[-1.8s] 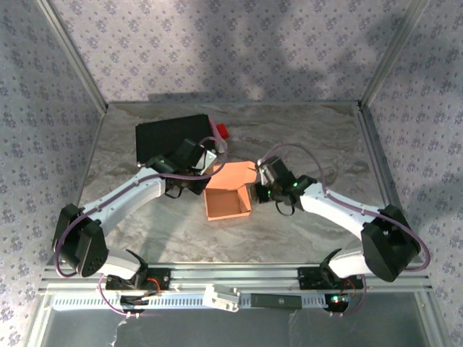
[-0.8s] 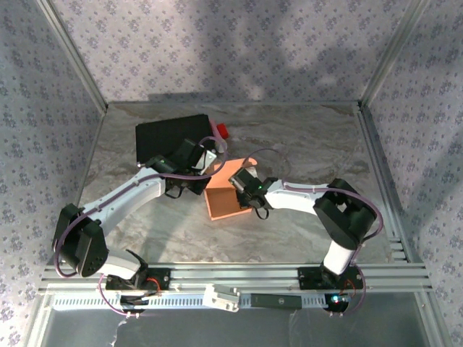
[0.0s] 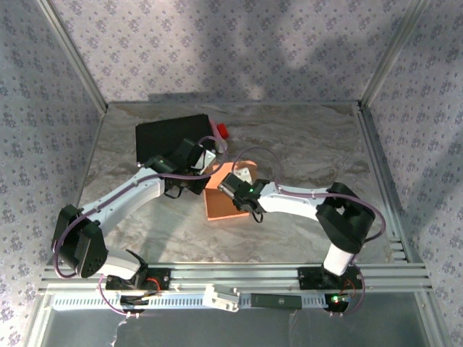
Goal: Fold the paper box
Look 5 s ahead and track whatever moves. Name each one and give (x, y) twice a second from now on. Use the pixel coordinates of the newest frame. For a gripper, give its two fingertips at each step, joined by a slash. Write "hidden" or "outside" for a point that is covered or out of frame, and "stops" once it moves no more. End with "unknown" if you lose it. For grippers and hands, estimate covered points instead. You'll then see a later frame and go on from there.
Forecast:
orange paper box: (229, 190) (229, 190) (229, 188) (228, 188) (228, 188) (229, 189) (228, 188) (224, 185) (220, 184) (217, 187) (217, 192)
robot's right gripper: (244, 197)/(250, 195) (249, 185)/(257, 183) (252, 170)/(262, 166) (254, 171)/(265, 166) (249, 172)/(258, 167) (249, 171)/(254, 168) (248, 170)/(251, 168) (243, 172)/(243, 172) (241, 172)/(241, 172) (237, 175)/(238, 175) (236, 181)/(236, 181)

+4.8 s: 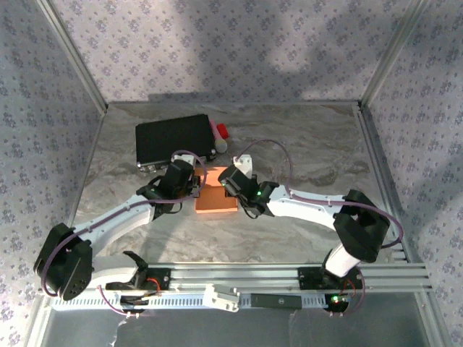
orange paper box: (216, 190) (218, 196) (218, 199) (220, 205) (221, 207) (221, 207) (221, 206) (221, 203) stops
robot's left gripper: (195, 180)/(196, 180) (197, 187)/(197, 187) (199, 194)/(199, 194) (201, 198)/(201, 198) (200, 199)/(200, 199) (200, 200)/(200, 200) (200, 201)/(200, 201) (198, 201)/(203, 202) (191, 206)/(205, 208) (178, 203)/(192, 201) (192, 206)/(204, 203)
robot's right gripper: (235, 179)/(236, 179) (237, 185)/(238, 185) (239, 190)/(240, 190) (237, 200)/(247, 199) (235, 209)/(246, 209) (239, 209)/(248, 218) (226, 191)/(230, 203) (224, 194)/(224, 196) (227, 199)/(227, 199) (230, 205)/(230, 205) (230, 209)/(231, 212)

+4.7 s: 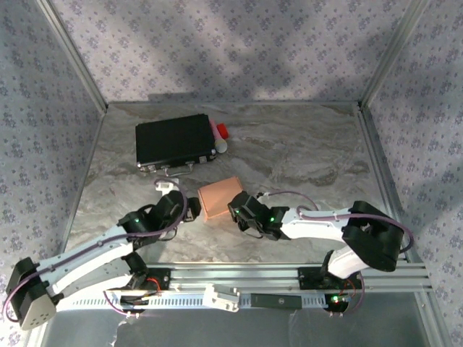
robot's left gripper: (183, 204)/(196, 202) (194, 207)/(205, 205) (196, 203)/(205, 201) (197, 205)/(204, 202) (199, 205)/(205, 204) (201, 204)/(205, 203) (200, 205)/(202, 204) (196, 204)/(196, 204) (197, 204)/(197, 204) (194, 205)/(197, 204) (187, 182)/(202, 185)
robot's right gripper: (230, 207)/(230, 208) (230, 209)/(234, 216) (249, 183)/(260, 193) (251, 185)/(262, 189) (245, 185)/(256, 188) (240, 185)/(252, 189) (236, 187)/(248, 192) (231, 193)/(243, 197) (225, 200)/(235, 205) (224, 195)/(229, 201) (231, 184)/(235, 192)

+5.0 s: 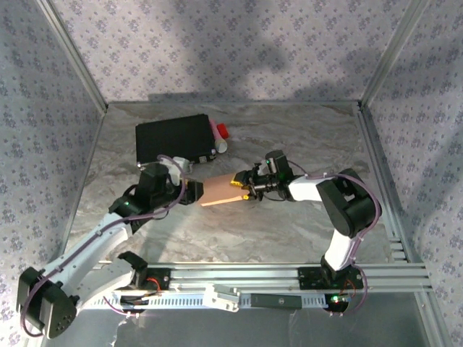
orange paper box: (223, 190) (236, 190) (241, 193) (240, 194) (237, 197) (228, 204) (222, 208) stops
robot's left gripper: (188, 182)/(202, 185) (216, 191)/(223, 211) (222, 192)/(226, 212) (226, 192)/(229, 205) (226, 195)/(229, 206) (215, 204)/(217, 215) (210, 207)/(212, 217) (210, 208)/(211, 219) (210, 209)/(212, 219) (210, 208)/(212, 218) (209, 204)/(211, 217)
robot's right gripper: (231, 184)/(235, 192) (244, 184)/(248, 194) (246, 186)/(250, 196) (246, 187)/(250, 197) (253, 178)/(261, 197) (269, 172)/(279, 181) (258, 191)/(270, 187) (245, 199)/(253, 192) (245, 201)/(252, 195) (245, 199)/(249, 196) (245, 200)/(245, 199)

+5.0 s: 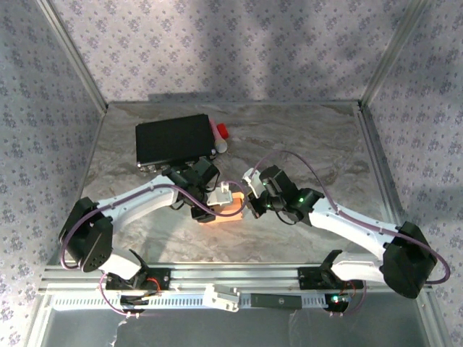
robot's left gripper: (209, 204)/(211, 217) (210, 203)/(213, 215) (206, 190)/(215, 203) (201, 188)/(212, 200) (186, 196)/(197, 202) (183, 206)/(194, 210) (184, 205)/(196, 209) (189, 203)/(199, 205) (192, 202)/(195, 202) (183, 202)/(193, 204) (185, 201)/(190, 202)
robot's right gripper: (245, 200)/(245, 199) (243, 199)/(243, 199) (240, 193)/(240, 193) (240, 195)/(240, 195) (240, 196)/(241, 195) (239, 195)/(239, 195) stops

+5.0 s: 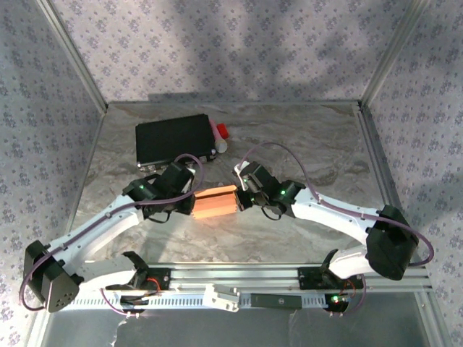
robot's left gripper: (185, 200)/(191, 202) (187, 200)/(188, 201) (188, 201)/(188, 201) (190, 199)/(190, 199) (192, 201)/(192, 201) (190, 206)/(190, 206) (191, 195)/(191, 195) (190, 200)/(190, 200) (190, 202)/(190, 202) (192, 204)/(192, 204) (193, 206)/(193, 206)
robot's right gripper: (238, 193)/(238, 193) (237, 193)/(238, 193) (236, 193)/(236, 193) (235, 193)/(236, 193) (236, 195)/(236, 195) (235, 197)/(235, 197) (235, 193)/(235, 193) (234, 194)/(234, 194) (234, 197)/(234, 197) (235, 199)/(235, 199) (237, 203)/(238, 202)

